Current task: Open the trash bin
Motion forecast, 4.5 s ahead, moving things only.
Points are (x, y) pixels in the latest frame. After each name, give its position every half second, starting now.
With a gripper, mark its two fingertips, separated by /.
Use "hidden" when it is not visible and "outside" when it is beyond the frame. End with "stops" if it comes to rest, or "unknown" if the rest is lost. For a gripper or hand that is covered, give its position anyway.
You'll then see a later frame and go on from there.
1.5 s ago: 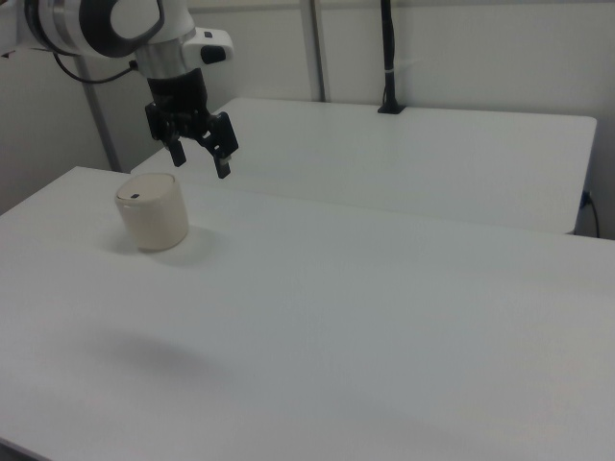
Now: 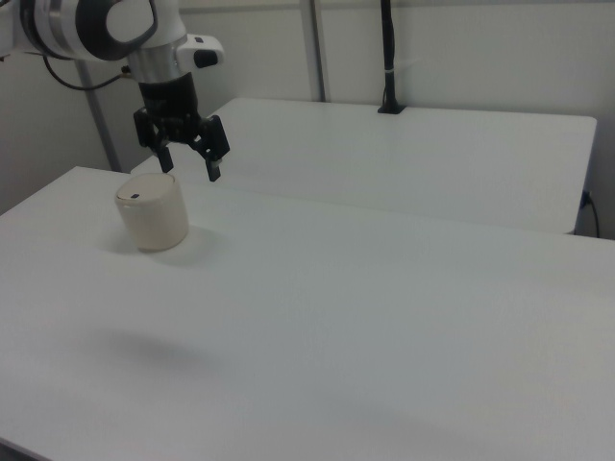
cream trash bin lid: (146, 187) (146, 187) (146, 187) (146, 187) (146, 187) (146, 187) (148, 176) (150, 163) (150, 157) (149, 157)
gripper: (215, 179)/(172, 171) (188, 172)/(157, 169) (152, 165)/(150, 164) (140, 166)/(139, 165) (134, 185)/(133, 185) (134, 194)/(134, 194) (134, 173)/(134, 173) (125, 157)/(124, 157) (144, 168)/(143, 167) (191, 176)/(164, 169)

